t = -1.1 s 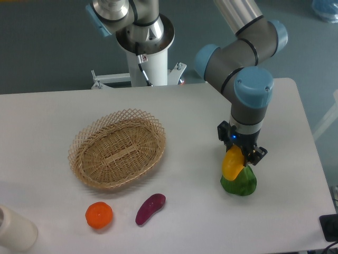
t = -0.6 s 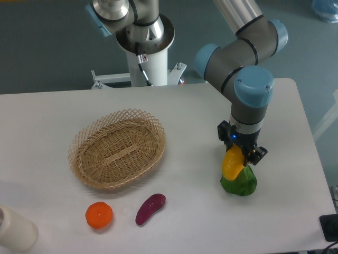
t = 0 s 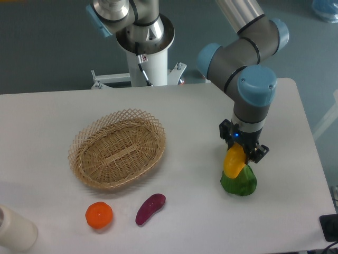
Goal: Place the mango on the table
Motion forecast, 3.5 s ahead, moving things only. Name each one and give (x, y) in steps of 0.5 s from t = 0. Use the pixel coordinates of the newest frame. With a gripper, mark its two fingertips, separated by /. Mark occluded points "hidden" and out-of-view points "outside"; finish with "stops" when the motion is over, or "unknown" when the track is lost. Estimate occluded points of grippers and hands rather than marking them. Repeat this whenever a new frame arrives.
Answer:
yellow mango: (235, 159) (235, 147) (232, 134) (225, 125) (223, 126) (228, 124) stops
gripper: (243, 161)/(233, 153) (244, 146)/(236, 137) (243, 140)/(236, 131) (231, 128)/(225, 118) (229, 130)/(218, 108) (235, 130)/(222, 109) (249, 139)/(232, 119) (268, 153)/(248, 132)

